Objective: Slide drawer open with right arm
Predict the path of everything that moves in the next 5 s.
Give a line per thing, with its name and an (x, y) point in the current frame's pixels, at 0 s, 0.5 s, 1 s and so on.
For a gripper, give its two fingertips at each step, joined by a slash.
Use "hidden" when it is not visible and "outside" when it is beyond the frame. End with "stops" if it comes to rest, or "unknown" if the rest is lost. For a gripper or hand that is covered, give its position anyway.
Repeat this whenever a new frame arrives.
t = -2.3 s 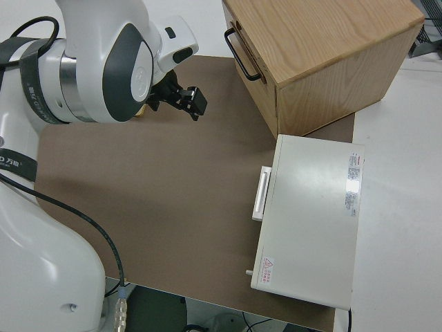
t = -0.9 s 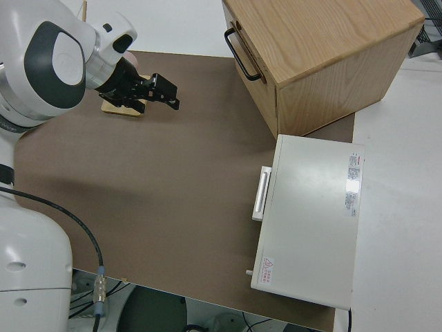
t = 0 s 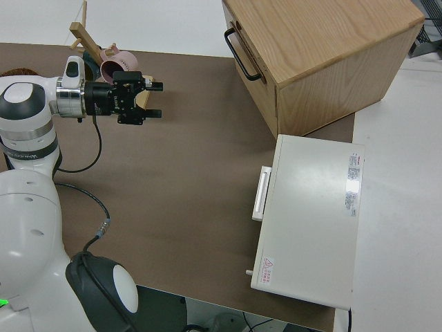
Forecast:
wooden drawer with black handle: (301, 39) (301, 39) (301, 39) (301, 39) (301, 39) (301, 39) (301, 39) (300, 39) (292, 43) (276, 51) (259, 59)
robot's right gripper: (164, 88)/(162, 114) (173, 75)/(179, 101) (197, 58)/(202, 84) (215, 49)/(219, 74) (230, 43)/(232, 67) (237, 42)/(239, 64) (243, 48)/(243, 57) (243, 51)/(243, 56) (234, 56)/(235, 60) (218, 64)/(219, 68) (201, 73)/(201, 77)

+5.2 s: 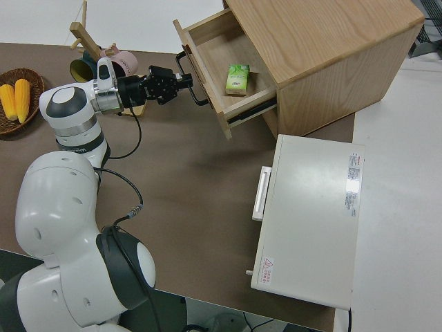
wooden drawer with black handle: (253, 62) (238, 70) (227, 75) (219, 79) (211, 83) stops
small green carton: (237, 80) (222, 87) (212, 93) (204, 97) (196, 101) stops
robot's right gripper: (192, 78)/(193, 82) (175, 87)/(176, 91) (163, 94)/(163, 98) (151, 101)/(151, 104) (147, 103)/(148, 107) (140, 104)/(141, 112) (139, 95)/(143, 114) (136, 97)/(139, 115) (124, 105)/(119, 121) (126, 108)/(108, 117) (148, 115)/(114, 115)

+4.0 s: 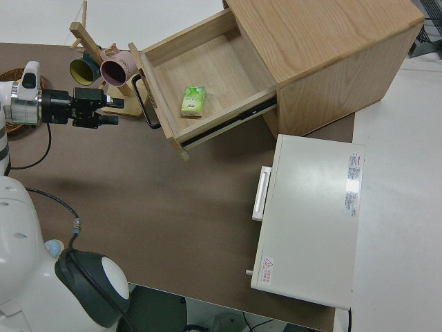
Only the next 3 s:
robot's right gripper: (124, 105)/(119, 121) (126, 108)/(108, 117) (148, 115)/(114, 115) (177, 123)/(140, 115) (202, 124)/(165, 111) (210, 126)/(173, 110) (209, 125)/(171, 110)

